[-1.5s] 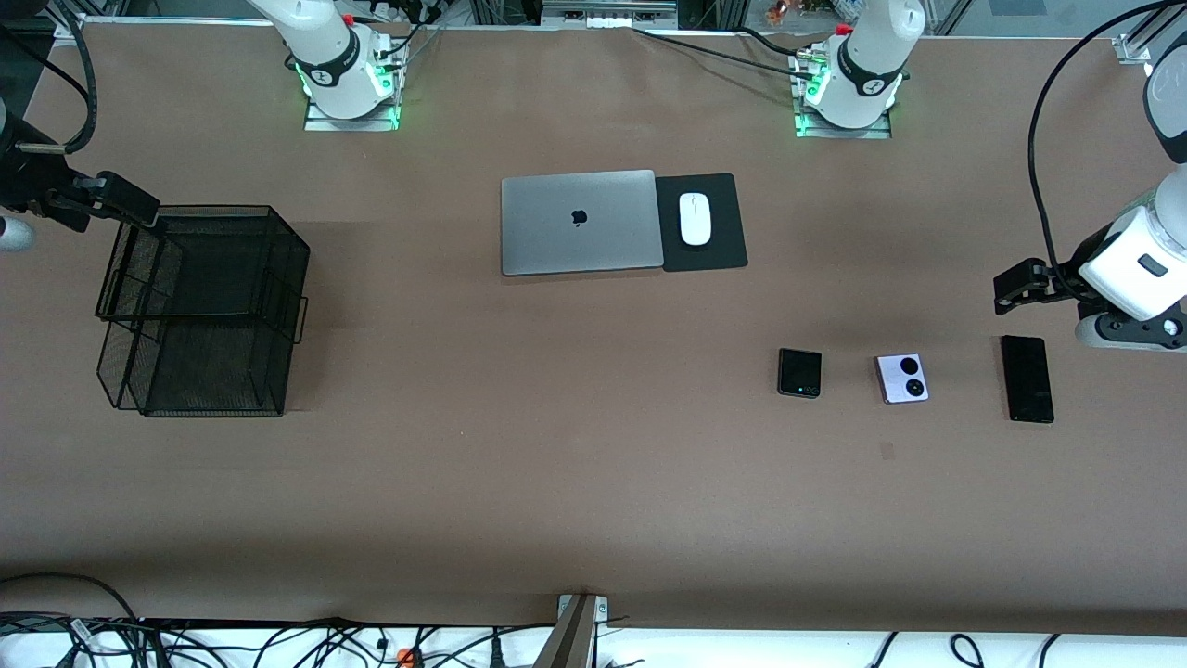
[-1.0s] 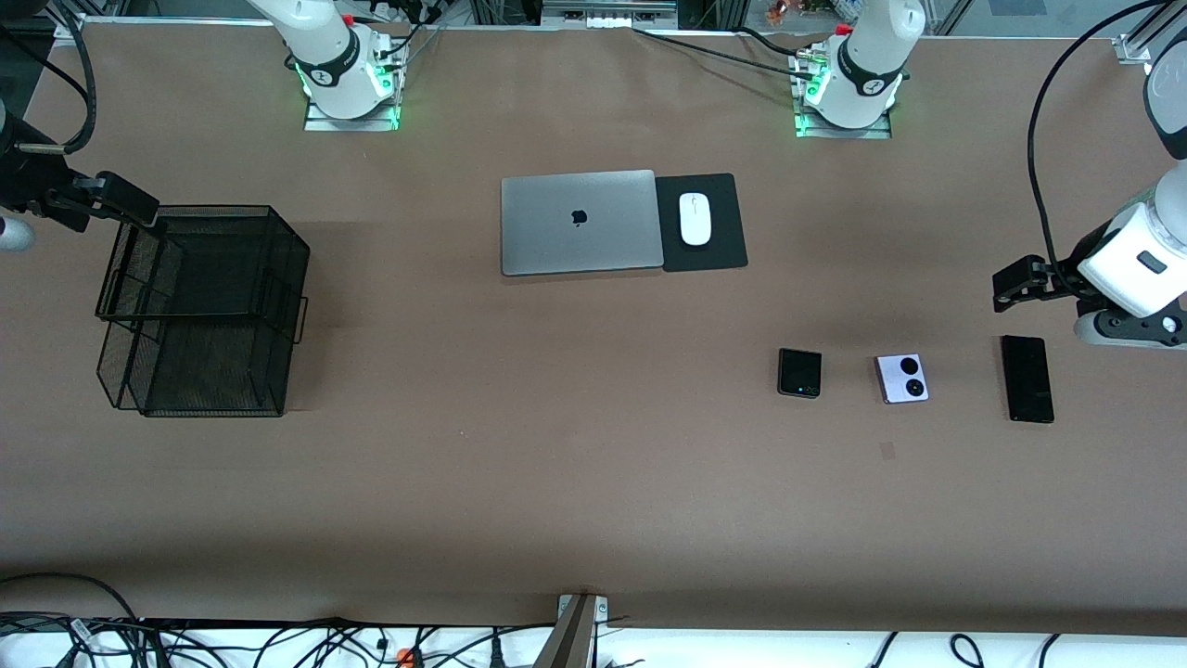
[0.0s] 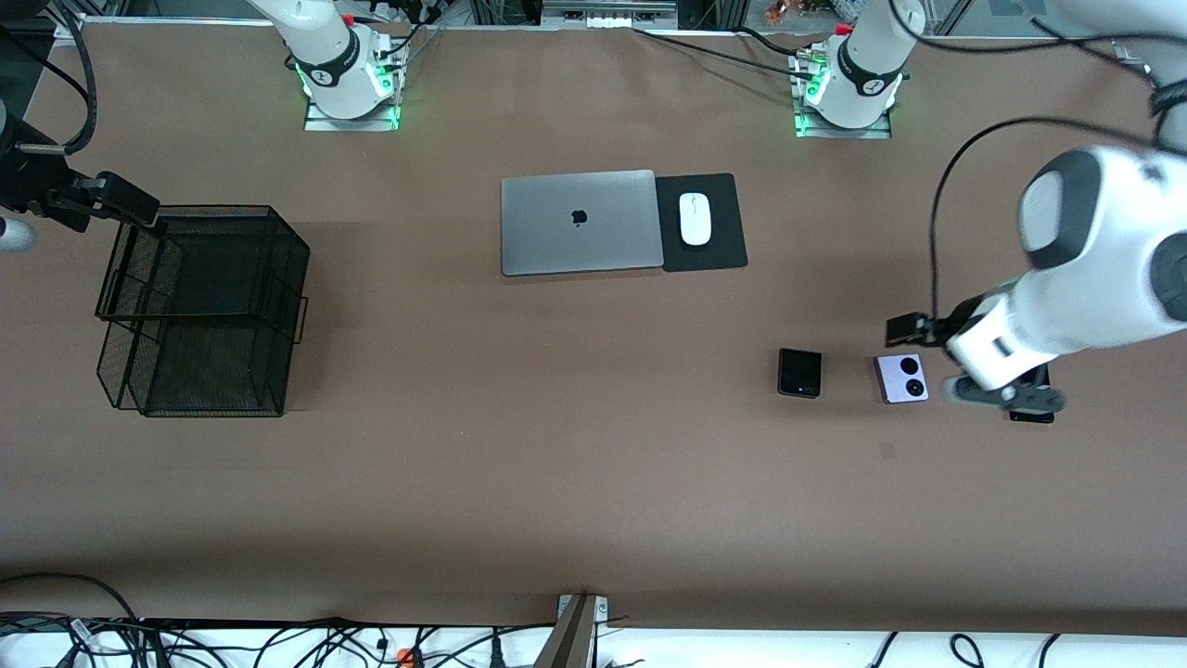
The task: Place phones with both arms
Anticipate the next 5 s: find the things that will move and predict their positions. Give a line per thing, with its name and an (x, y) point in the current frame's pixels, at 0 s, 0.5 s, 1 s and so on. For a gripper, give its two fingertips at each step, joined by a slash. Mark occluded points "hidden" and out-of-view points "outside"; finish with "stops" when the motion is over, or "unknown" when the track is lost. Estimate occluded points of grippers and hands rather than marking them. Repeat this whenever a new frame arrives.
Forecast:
small black folded phone: (799, 373) (799, 373) (799, 373) (799, 373) (799, 373) (799, 373) (798, 373) (796, 378) (716, 376) (598, 372) (542, 362)
robot's left gripper: (890, 340)/(951, 348) (809, 383)/(861, 385) (781, 382)/(828, 382) (771, 370)/(817, 371) (768, 369)/(814, 370) (770, 370)/(817, 370) (769, 370)/(815, 370) (773, 372)/(812, 372) (711, 385)/(753, 378) (558, 363)/(601, 356) (518, 358)/(559, 358)

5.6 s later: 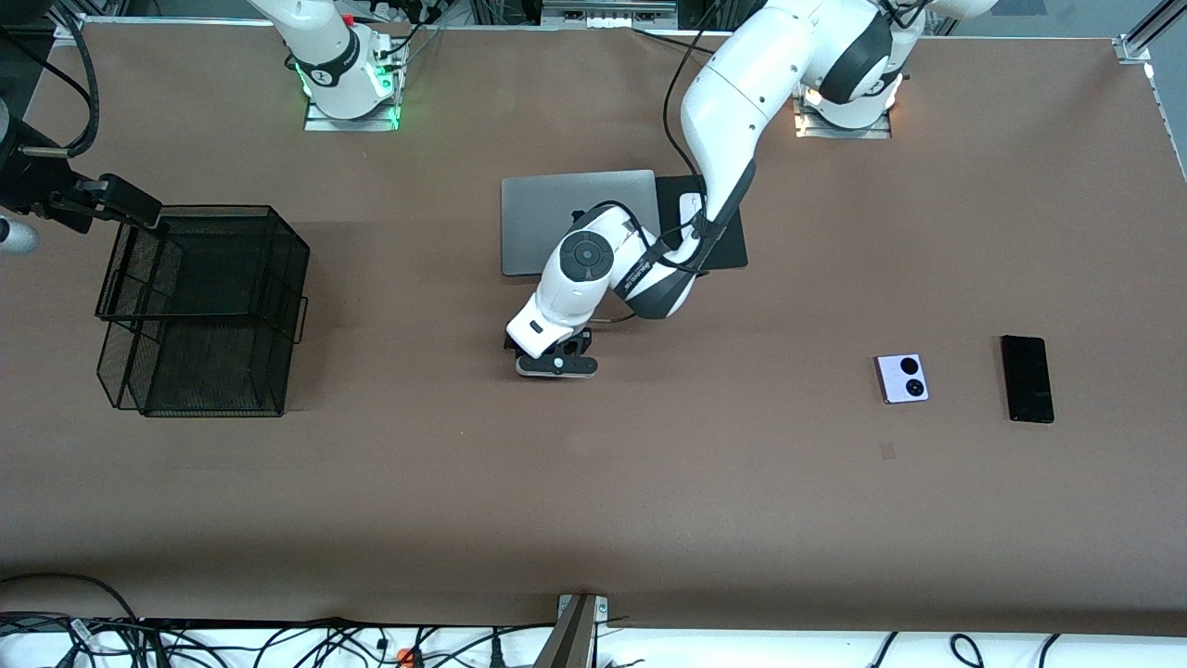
small black folded phone: (538, 358) (538, 358) (538, 358) (538, 358) (538, 358) (538, 358) (530, 360) (508, 364) (380, 359) (199, 317) (136, 268)
lavender folded phone: (901, 379) (901, 379) (901, 379) (901, 379) (901, 379) (901, 379) (901, 379) (901, 379) (901, 379) (897, 381) (847, 387)
robot's left gripper: (516, 352)/(555, 354) (505, 358)/(554, 361) (634, 386)/(689, 371) (841, 379)/(896, 362) (896, 377)/(946, 364) (877, 372)/(924, 364) (885, 374)/(933, 370) (884, 380)/(931, 377) (880, 383)/(927, 378) (872, 381)/(917, 375) (834, 397)/(874, 393)
robot's right gripper: (91, 227)/(162, 234) (93, 229)/(164, 236) (105, 240)/(174, 247) (256, 314)/(314, 316) (434, 349)/(485, 357) (508, 357)/(556, 364) (514, 356)/(560, 361) (500, 365)/(540, 367) (355, 360)/(404, 363) (159, 308)/(215, 313) (118, 260)/(168, 265)

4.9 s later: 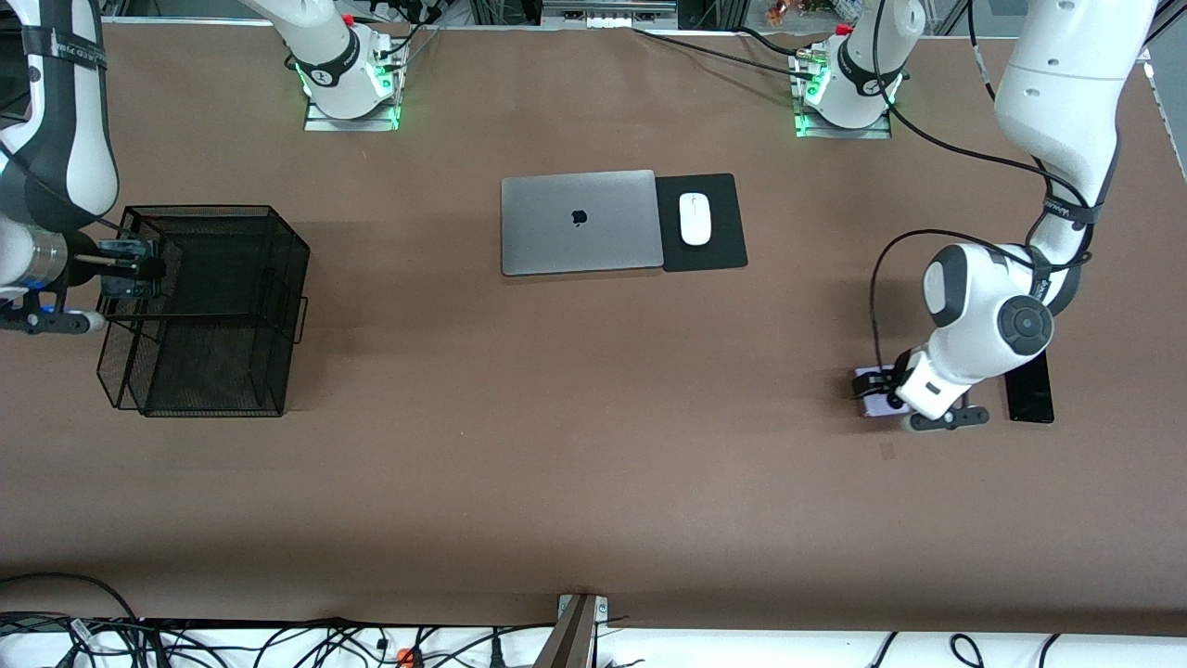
small black folded phone: (128, 269) (172, 264) stops
lavender folded phone: (881, 390) (701, 375) (585, 378) (563, 370) (562, 369) (562, 369) (562, 369) (562, 369) (562, 369) (562, 369) (542, 371)
robot's left gripper: (853, 394)/(893, 390) (686, 381)/(730, 374) (556, 380)/(598, 376) (538, 367)/(579, 366) (534, 381)/(583, 378) (698, 394)/(754, 380) (925, 388)/(982, 384) (991, 382)/(1045, 382) (1015, 383)/(1066, 385) (1004, 383)/(1052, 384) (1001, 381)/(1048, 382)
robot's right gripper: (108, 264)/(160, 269) (152, 258)/(197, 263) (102, 253)/(161, 259) (41, 247)/(116, 250) (57, 258)/(130, 261) (140, 283)/(200, 281) (301, 352)/(356, 358) (446, 368)/(495, 381) (520, 369)/(566, 380) (537, 366)/(584, 374) (536, 368)/(577, 372)

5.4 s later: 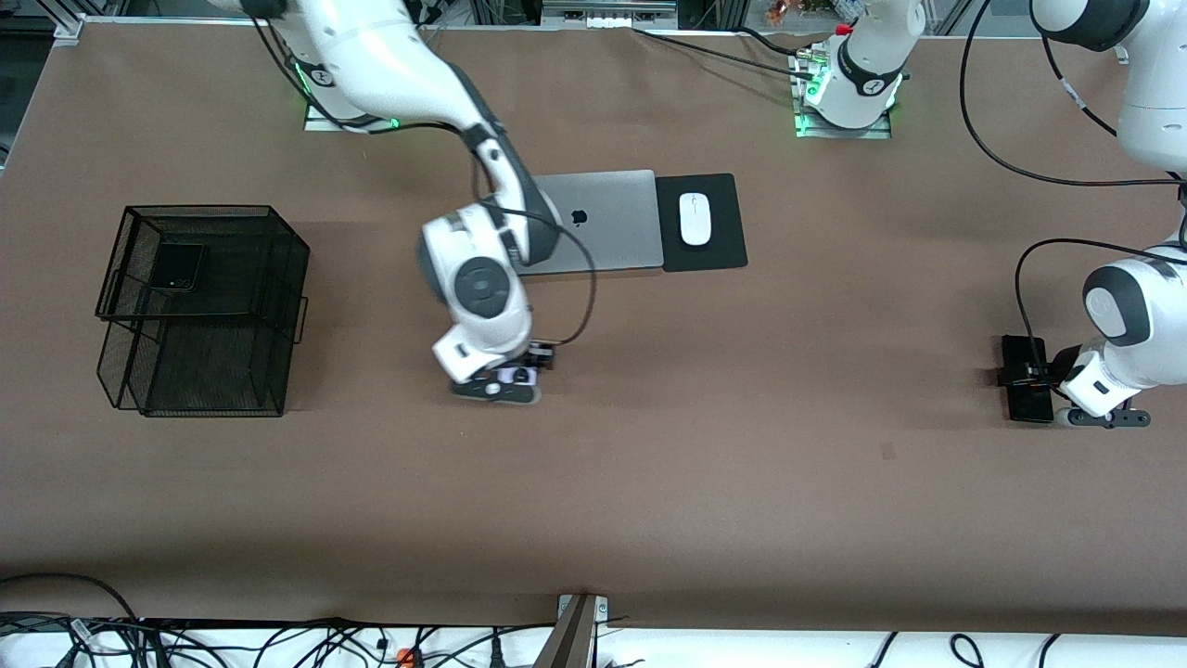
lavender folded phone: (521, 373) (321, 333) (194, 270) (203, 270) (215, 271) stops
long black smartphone: (1027, 379) (1027, 379) (1026, 379) (949, 387) (870, 397) (746, 394) (629, 378) (584, 366) stops
robot's left gripper: (1001, 381)/(1048, 382) (1002, 381)/(1049, 382) (999, 382)/(1044, 383) (993, 386)/(1032, 388) (907, 406)/(951, 407) (727, 398)/(769, 391) (595, 379)/(635, 373) (560, 367)/(599, 362) (551, 373)/(598, 367) (637, 376)/(695, 365) (868, 338)/(937, 336)
robot's right gripper: (488, 362)/(532, 368) (294, 324)/(346, 333) (171, 264)/(220, 273) (198, 261)/(242, 270) (180, 266)/(233, 273) (74, 253)/(146, 259) (108, 257)/(179, 259) (107, 248)/(172, 253) (119, 253)/(184, 256) (140, 263)/(203, 265) (248, 333)/(309, 327)

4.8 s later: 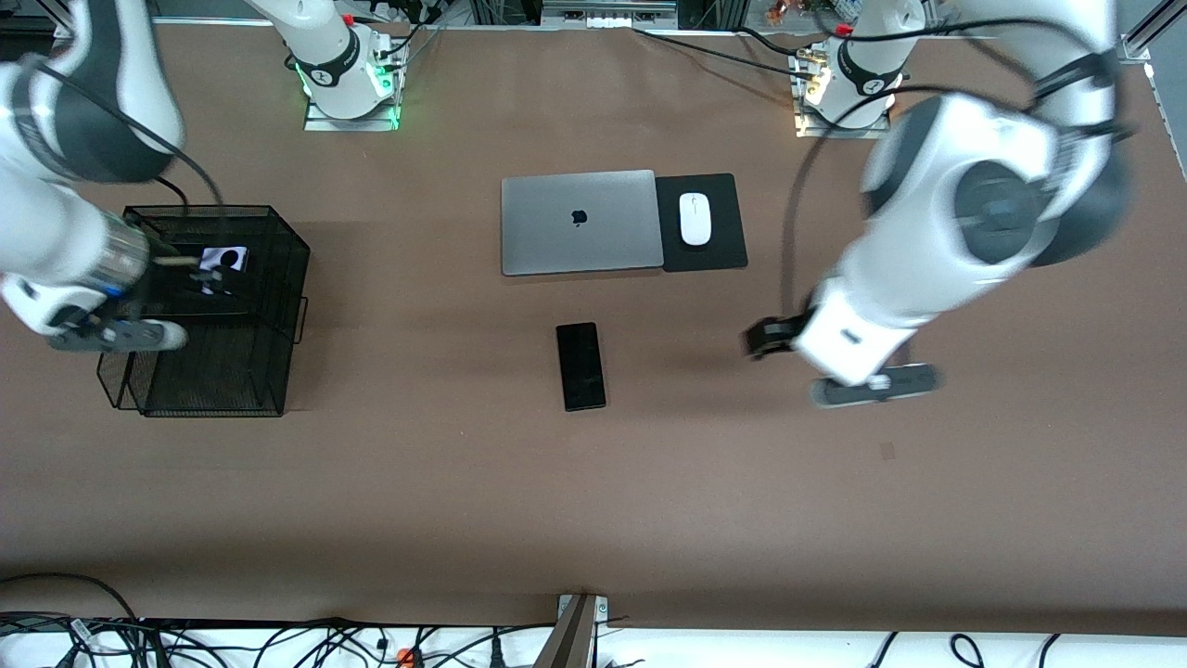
long black smartphone: (581, 366) (581, 366) (581, 366) (581, 366) (581, 366) (582, 367) (501, 386) (399, 408) (281, 416) (160, 395) (151, 376)
robot's left gripper: (754, 352)/(820, 344) (955, 332)/(1029, 336) (996, 336)/(1068, 346) (998, 323)/(1069, 335) stops
robot's right gripper: (191, 301)/(253, 299) (302, 364)/(361, 354) (468, 378)/(522, 371) (541, 357)/(590, 349) (555, 361)/(603, 355) (559, 363)/(601, 357) (539, 376)/(580, 372) (441, 398)/(488, 402) (241, 403)/(294, 404) (132, 377)/(183, 378) (134, 363)/(179, 367)

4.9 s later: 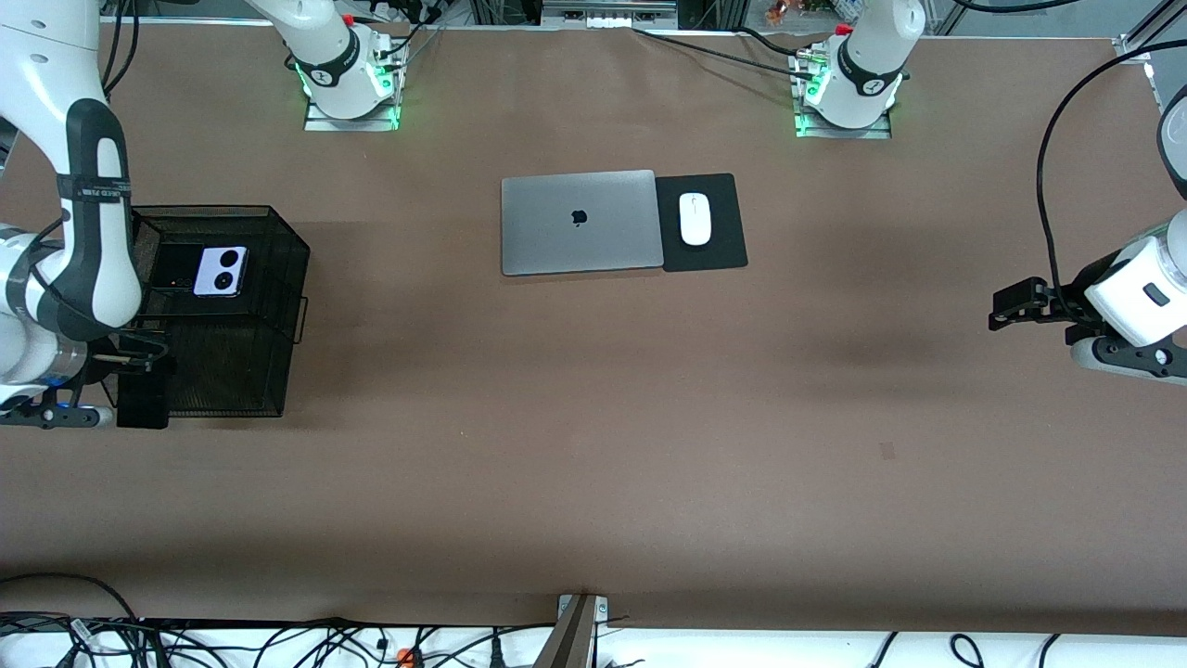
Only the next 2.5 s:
long black smartphone: (145, 379) (166, 366) (167, 361) (172, 358) stops
robot's right gripper: (123, 365)/(170, 368) (147, 353)/(187, 356) (157, 343)/(197, 346) (135, 356)/(185, 357) (72, 347)/(135, 342) (36, 306)/(103, 300)

